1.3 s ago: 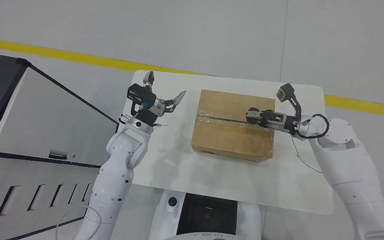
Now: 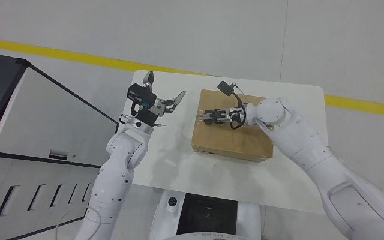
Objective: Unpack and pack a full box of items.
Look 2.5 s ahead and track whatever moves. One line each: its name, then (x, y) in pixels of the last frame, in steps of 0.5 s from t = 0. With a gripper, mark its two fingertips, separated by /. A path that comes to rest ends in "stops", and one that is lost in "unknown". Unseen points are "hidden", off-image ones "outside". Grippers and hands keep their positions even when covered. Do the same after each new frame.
robot's right gripper: (202, 117)/(202, 117) (211, 117)/(212, 117) (226, 118)/(226, 118) (241, 121)/(241, 121) (260, 120)/(260, 120) (284, 112)/(284, 112)

